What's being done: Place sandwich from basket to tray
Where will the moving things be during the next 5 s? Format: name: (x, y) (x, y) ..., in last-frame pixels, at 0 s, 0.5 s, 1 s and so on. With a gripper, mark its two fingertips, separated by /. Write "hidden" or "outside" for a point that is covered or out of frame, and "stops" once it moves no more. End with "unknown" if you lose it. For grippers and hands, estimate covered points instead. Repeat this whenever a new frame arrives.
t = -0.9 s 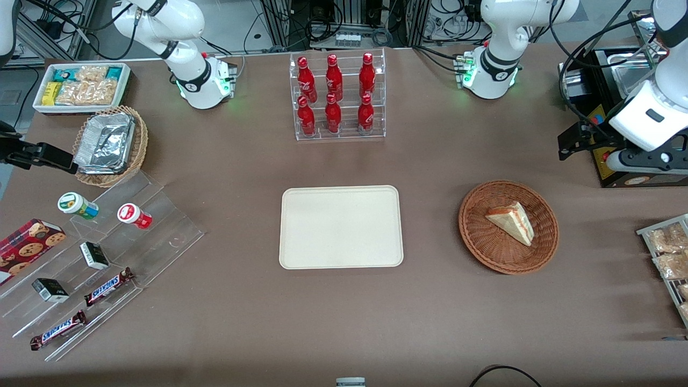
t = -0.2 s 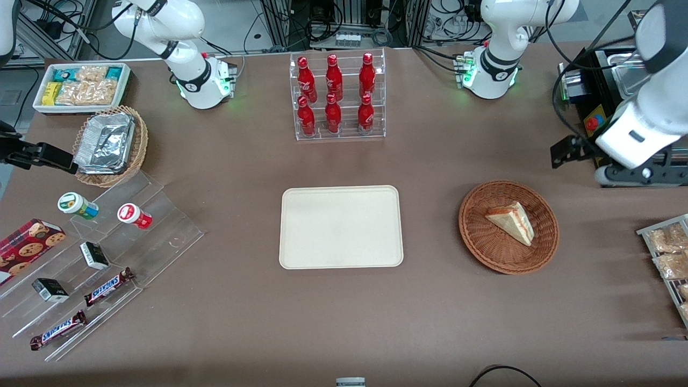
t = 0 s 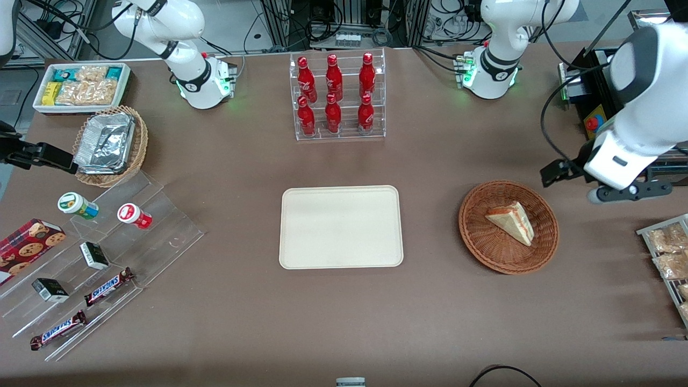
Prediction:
triangular sandwich: (513, 221) (513, 221) (513, 221) (513, 221) (513, 221) (513, 223) (511, 224) (467, 222) (416, 225) (369, 231) (352, 232)
gripper: (545, 184)/(584, 179) (529, 205)/(557, 188) (515, 214)/(535, 193) (509, 220)/(526, 199) (505, 224)/(520, 203) (508, 220)/(514, 211) (513, 215)/(516, 211) (462, 205)/(468, 202) (399, 199)/(405, 198) (360, 214)/(366, 213) (345, 216)/(351, 216)

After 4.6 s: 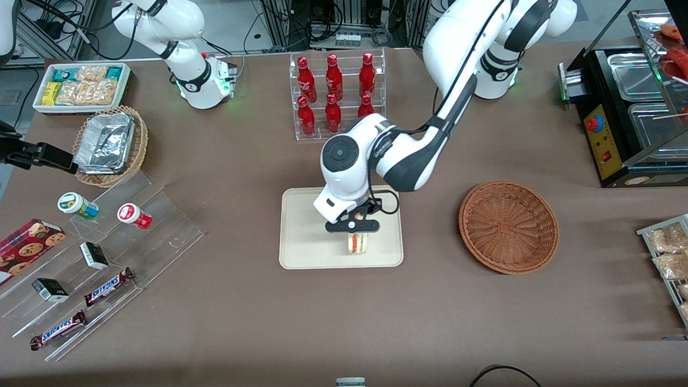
gripper: (357, 216)/(363, 216) (343, 216)/(349, 216) (344, 220)/(349, 220) (344, 220)/(349, 220) (337, 222)/(352, 222) (329, 224)/(358, 223) (340, 227)/(371, 224) (385, 252)/(420, 244) (456, 256)/(494, 247) (508, 226)/(548, 217) (564, 159)/(610, 157)

